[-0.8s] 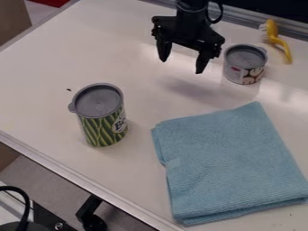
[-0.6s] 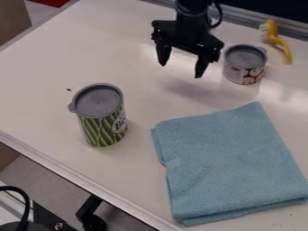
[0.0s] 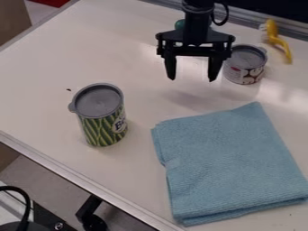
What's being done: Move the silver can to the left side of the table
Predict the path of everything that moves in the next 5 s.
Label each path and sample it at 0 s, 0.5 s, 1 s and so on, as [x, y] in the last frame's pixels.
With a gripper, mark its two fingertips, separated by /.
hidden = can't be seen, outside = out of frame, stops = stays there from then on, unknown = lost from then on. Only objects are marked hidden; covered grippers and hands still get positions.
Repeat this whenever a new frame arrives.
short silver can: [244, 64] [244, 64] [244, 64] [244, 64] [244, 64] [223, 62] [202, 60] [182, 56] [163, 52] [135, 45] [106, 39]
black robot gripper: [172, 80]/[211, 81] [210, 84]/[249, 79] [229, 86]/[262, 77] [248, 88]/[274, 74] [268, 90]/[287, 72] [241, 83]/[260, 65] [215, 76]/[233, 57] [192, 72]/[211, 54] [170, 70]/[191, 53] [140, 62]/[162, 47] [109, 54]/[132, 39]

